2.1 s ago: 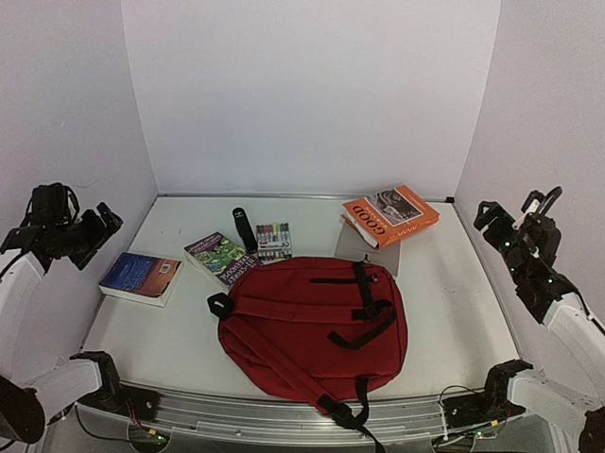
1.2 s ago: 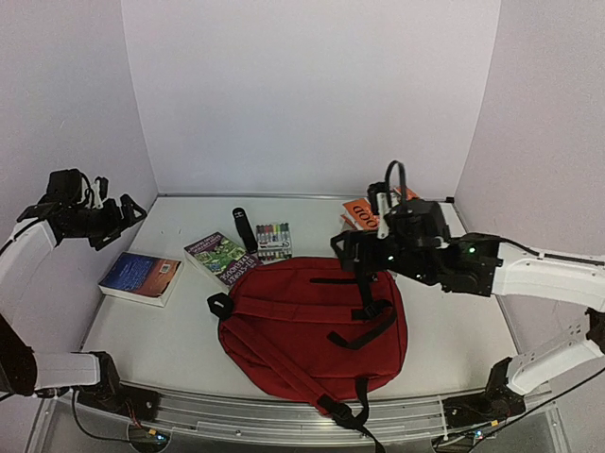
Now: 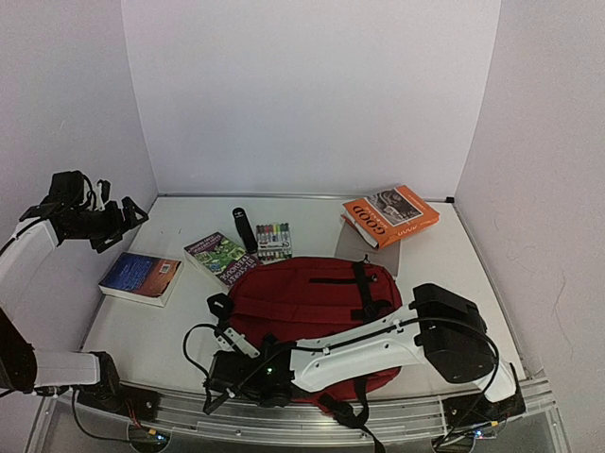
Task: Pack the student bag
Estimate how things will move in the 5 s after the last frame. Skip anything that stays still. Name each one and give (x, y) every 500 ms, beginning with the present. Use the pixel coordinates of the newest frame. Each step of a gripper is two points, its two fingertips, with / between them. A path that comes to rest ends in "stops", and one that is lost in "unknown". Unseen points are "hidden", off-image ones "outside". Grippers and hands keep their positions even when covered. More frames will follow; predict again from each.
red backpack: (312, 327) (294, 323) (281, 273) (295, 267) (303, 286) (303, 286) (311, 286) (330, 287) (348, 288) (355, 288) (355, 288)
left gripper: (148, 216)/(147, 220) (146, 215)/(144, 219) (140, 214)/(138, 218) (145, 215)/(143, 219) (189, 247)/(187, 251) (227, 278)/(225, 283) (245, 291)/(242, 296) (271, 301)/(269, 306) (302, 306)/(300, 311) (306, 301)/(303, 306) (290, 289)/(288, 294)
right gripper: (262, 343)/(269, 337) (252, 322)/(259, 318) (300, 245)/(304, 247) (368, 212)/(370, 228) (372, 231)/(373, 247) (360, 250)/(362, 261) (367, 258)/(370, 266) (366, 236)/(368, 243) (352, 207)/(355, 214) (329, 223)/(333, 230) (300, 268)/(305, 277)

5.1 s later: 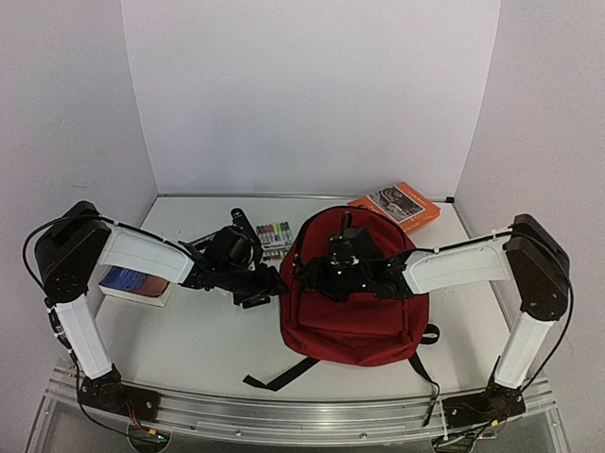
red backpack: (355, 288) (355, 288) (355, 288) (354, 288) (349, 290) (338, 290) (328, 288) (317, 287) (314, 285) (318, 288) (319, 288)
left gripper: (288, 288)/(285, 293) (292, 290)/(288, 296) (290, 292)/(287, 299) (288, 294)/(286, 299) (284, 296)/(282, 300) (271, 292)/(269, 296) (262, 282)/(260, 286) (251, 279)/(249, 282) (248, 270)/(246, 274) (241, 279)/(239, 283) (253, 307)/(233, 323)
right gripper: (296, 275)/(302, 283) (298, 278)/(302, 286) (300, 282)/(302, 289) (300, 283)/(302, 288) (304, 285)/(306, 289) (323, 284)/(325, 288) (344, 283)/(346, 287) (359, 284)/(361, 287) (363, 282)/(366, 287) (330, 263)/(339, 275) (322, 276)/(328, 290)

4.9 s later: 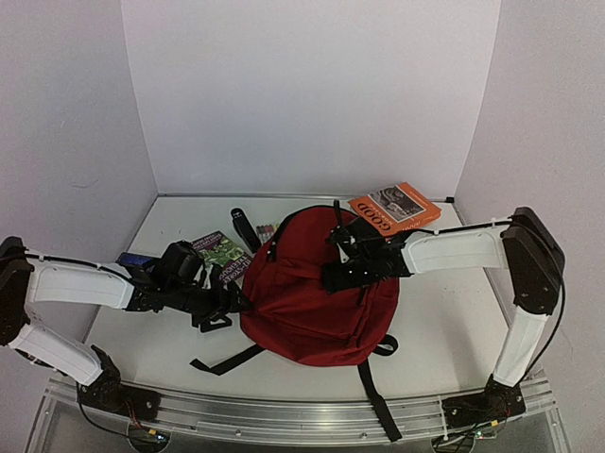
red backpack: (319, 288) (319, 288) (326, 295) (315, 303) (309, 307) stops
gray notebook: (372, 249) (372, 249) (386, 250) (390, 251) stops
left gripper: (252, 306)/(232, 323) (256, 311)/(242, 324) (249, 303)/(247, 307) (247, 272)/(245, 276) (245, 260)/(243, 264) (240, 275)/(238, 279) (234, 291)/(232, 295) (231, 298)/(229, 302) (253, 295)/(250, 299) (289, 293)/(285, 298) (310, 296)/(307, 302)
right gripper: (321, 277)/(328, 291) (323, 272)/(330, 284) (335, 285)/(337, 293) (324, 291)/(328, 301) (321, 295)/(325, 304) (329, 296)/(333, 305) (337, 297)/(341, 305) (344, 298)/(347, 307) stops

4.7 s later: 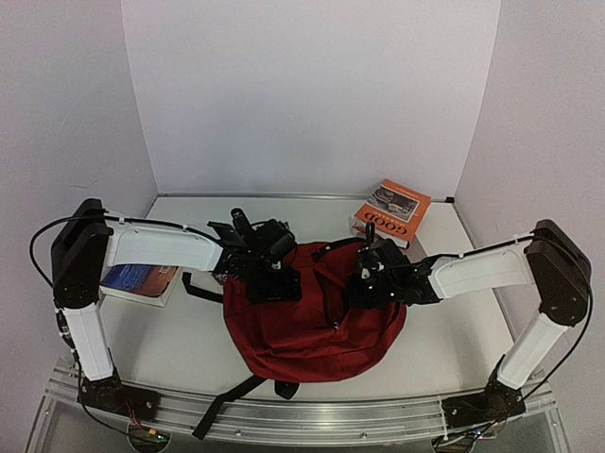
left gripper: (301, 293)/(298, 299) (314, 297)/(311, 303) (321, 299)/(318, 305) (298, 293)/(295, 299) (277, 295)/(274, 300) (268, 299)/(264, 304) (270, 298)/(266, 303) (267, 302)/(263, 307) (263, 301)/(259, 306) stops
right gripper: (345, 296)/(349, 305) (344, 297)/(348, 306) (345, 299)/(349, 307) (349, 301)/(353, 310) (345, 295)/(351, 305) (325, 285)/(335, 297) (312, 292)/(324, 306) (320, 306)/(333, 321) (322, 304)/(331, 317) (318, 289)/(326, 300) (313, 293)/(323, 304)

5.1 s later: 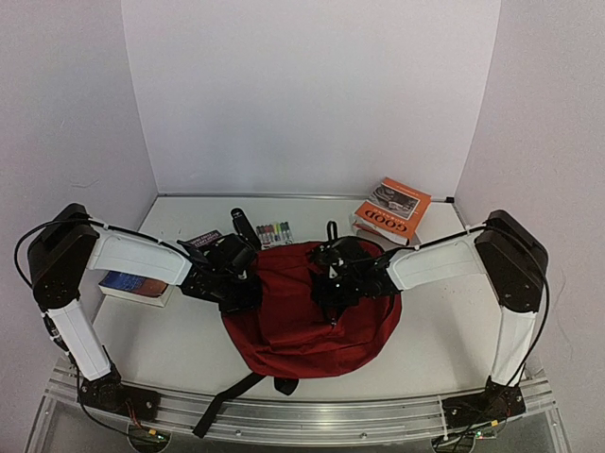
black stapler: (246, 230) (246, 230) (246, 230) (246, 230) (246, 230) (246, 230) (246, 230) (245, 231) (238, 232) (231, 234) (239, 232)
purple and green book: (218, 259) (218, 259) (216, 259) (216, 259) (216, 259) (216, 259) (216, 259) (216, 259) (211, 260) (207, 262) (205, 263)
left gripper: (261, 302)/(257, 307) (260, 302)/(256, 307) (258, 302)/(254, 307) (253, 299)/(250, 305) (232, 258)/(228, 264) (229, 224)/(219, 235) (245, 214)/(228, 231) (250, 218)/(233, 232) (245, 222)/(231, 230) (238, 222)/(227, 228) (246, 214)/(236, 221)
right gripper: (312, 294)/(322, 306) (309, 292)/(317, 302) (304, 282)/(309, 288) (299, 276)/(302, 281) (298, 266)/(306, 274) (303, 255)/(317, 266) (316, 244)/(333, 260) (319, 246)/(338, 266) (321, 248)/(339, 271) (321, 248)/(340, 273) (316, 246)/(333, 266)

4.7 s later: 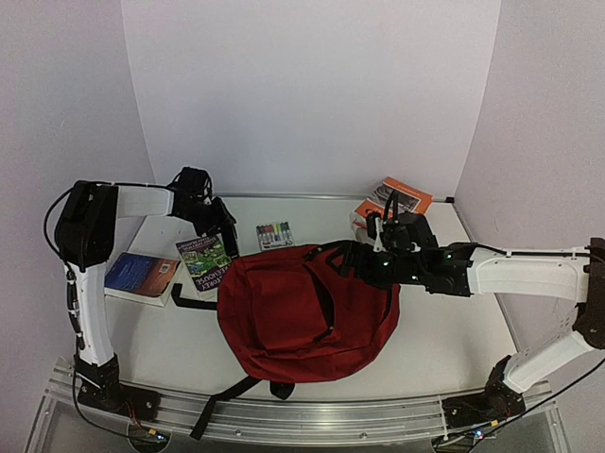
black stapler: (228, 235) (246, 230) (265, 224) (286, 222) (298, 224) (308, 232) (333, 245) (376, 246) (383, 248) (384, 251) (359, 260)
left gripper: (235, 221)/(225, 227) (253, 210)/(244, 217) (270, 199)/(263, 206) (290, 194)/(284, 202) (302, 195)/(297, 203) (303, 200)/(294, 212) (301, 218)/(290, 235) (312, 263)/(308, 277) (327, 276)/(323, 290) (320, 293)/(316, 301) (313, 291)/(309, 297)
right gripper: (321, 248)/(340, 274) (313, 244)/(328, 261) (304, 240)/(316, 250) (292, 240)/(305, 251) (286, 239)/(297, 249) (296, 244)/(303, 253) (323, 255)/(329, 262) (365, 258)/(371, 263) (372, 260)/(378, 265) (372, 261)/(378, 267) (350, 269)/(356, 275)

